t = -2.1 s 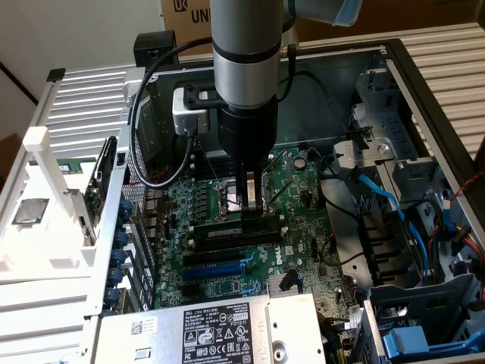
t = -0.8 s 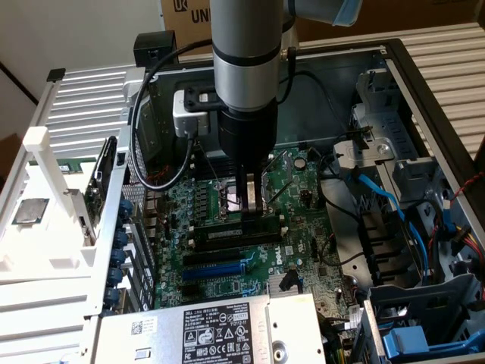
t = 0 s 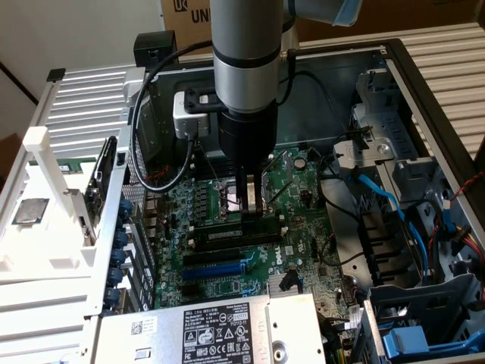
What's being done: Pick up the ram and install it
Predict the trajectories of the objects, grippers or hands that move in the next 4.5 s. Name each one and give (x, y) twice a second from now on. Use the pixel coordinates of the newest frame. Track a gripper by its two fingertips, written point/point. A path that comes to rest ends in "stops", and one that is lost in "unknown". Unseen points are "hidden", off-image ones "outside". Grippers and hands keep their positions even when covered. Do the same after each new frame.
robot gripper: (249, 232)/(248, 228) (249, 234)/(248, 227) (249, 236)/(248, 225) (249, 238)/(247, 224) (248, 237)/(246, 222) (246, 235)/(245, 221) (245, 233)/(244, 219) stops

